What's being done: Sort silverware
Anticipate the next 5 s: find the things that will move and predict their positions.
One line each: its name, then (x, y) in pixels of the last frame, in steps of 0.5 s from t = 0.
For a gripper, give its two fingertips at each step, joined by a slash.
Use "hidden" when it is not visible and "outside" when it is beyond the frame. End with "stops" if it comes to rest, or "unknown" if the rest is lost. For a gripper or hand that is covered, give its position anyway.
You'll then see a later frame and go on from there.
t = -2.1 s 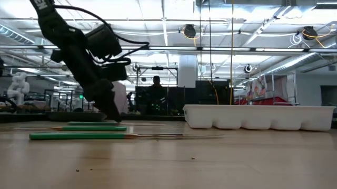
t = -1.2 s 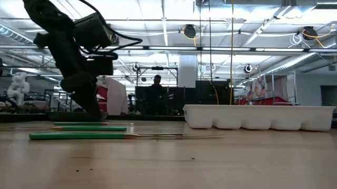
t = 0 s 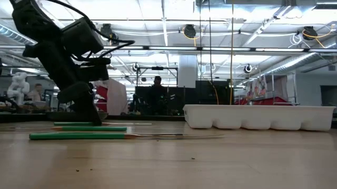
robot's left gripper: (91, 132)/(91, 132) (97, 118)/(97, 118) (110, 79)/(111, 79) (98, 100)/(103, 101) (102, 120)/(107, 123) (102, 133)/(102, 133) (102, 122)/(102, 122) (95, 113)/(95, 113) (96, 108)/(100, 108) (95, 121)/(99, 123) (90, 132)/(90, 133)

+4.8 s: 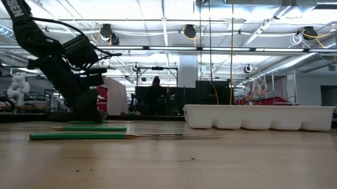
robot's left gripper: (89, 130)/(93, 132) (91, 132)/(92, 132) (99, 124)/(100, 124) (114, 104)/(114, 104) (105, 52)/(105, 52) (92, 43)/(93, 42) (78, 51)/(79, 50) stops
robot's right gripper: outside outside outside outside (163, 30)/(166, 36) (143, 82)/(142, 81) (111, 93)/(107, 88) (98, 105)/(103, 103) (109, 109)/(109, 109) (108, 112)/(108, 112) (111, 125)/(111, 125)

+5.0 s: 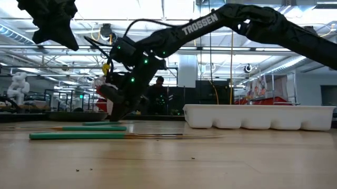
green-handled knife: (114, 123) (126, 127) (136, 128) (143, 129) (143, 129) (143, 128) (142, 124) (141, 121) (148, 103) (161, 77) (182, 80)
robot's left gripper: (77, 51)/(78, 50) (79, 49)/(80, 48) (79, 49)/(80, 48) (78, 61)/(79, 60) (82, 62)/(83, 62) stops
robot's right gripper: (111, 125)/(111, 125) (121, 124)/(121, 124) (150, 27)/(149, 28) (167, 90)/(148, 98) (115, 112)/(118, 113) (133, 136)/(137, 133) (141, 143)/(142, 142) (136, 129)/(136, 129) (129, 100)/(129, 100) (146, 74)/(146, 74) (176, 76)/(176, 76)

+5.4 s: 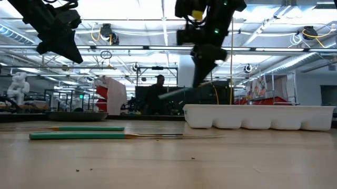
green-handled knife: (190, 88) (209, 84) (213, 67) (208, 76) (203, 85) (198, 94) (198, 95) (198, 97) (199, 104) (200, 112) (200, 118)
robot's left gripper: (81, 63)/(82, 62) (82, 63)/(83, 62) (83, 62)/(84, 61) (83, 60)/(84, 59) (82, 59)/(84, 59) (80, 63)/(81, 63) (79, 69)/(80, 69) stops
robot's right gripper: (192, 86)/(192, 86) (207, 84)/(207, 84) (213, 67)/(213, 67) (216, 80)/(216, 80) (206, 90)/(206, 90) (196, 94)/(196, 94) (196, 101)/(196, 101) (195, 98)/(195, 98) (197, 115)/(197, 115) (194, 115)/(194, 115) (191, 112)/(188, 112)

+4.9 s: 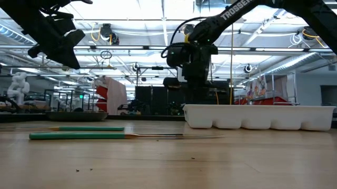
green-handled knife: (125, 136) (125, 136) (125, 136) (125, 136) (125, 136) (129, 135) (134, 134) (151, 121) (189, 84) (213, 67) (212, 82)
robot's left gripper: (78, 68)/(80, 68) (81, 70)/(82, 69) (98, 53)/(99, 52) (98, 29)/(98, 27) (95, 27)/(96, 25) (97, 27)/(97, 26) (97, 27)/(97, 26) (96, 28)/(96, 26) (94, 30)/(94, 28) stops
robot's right gripper: (190, 115)/(188, 114) (181, 57)/(179, 57) (149, 36)/(150, 42) (115, 62)/(121, 70) (102, 115)/(109, 117) (105, 156)/(112, 149) (119, 159)/(120, 159) (124, 111)/(124, 111) (176, 60)/(176, 60) (208, 68)/(208, 68) (214, 76)/(214, 76)

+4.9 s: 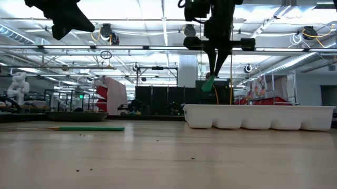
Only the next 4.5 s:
green-handled knife: (212, 80) (214, 89) (205, 95) (201, 94) (198, 90) (198, 96) (199, 107) hidden hidden hidden
robot's left gripper: (94, 31)/(94, 29) (94, 39)/(94, 38) (94, 40)/(94, 38) (94, 41)/(94, 40) (94, 41)/(95, 40) (93, 44)/(93, 43) stops
robot's right gripper: (213, 75)/(213, 75) (214, 84)/(214, 84) (204, 93)/(204, 93) (196, 90)/(196, 90) (197, 88)/(197, 88) (195, 95)/(195, 95) (198, 110)/(198, 110) (199, 120)/(199, 120) (194, 120)/(194, 120) (195, 117)/(187, 116)

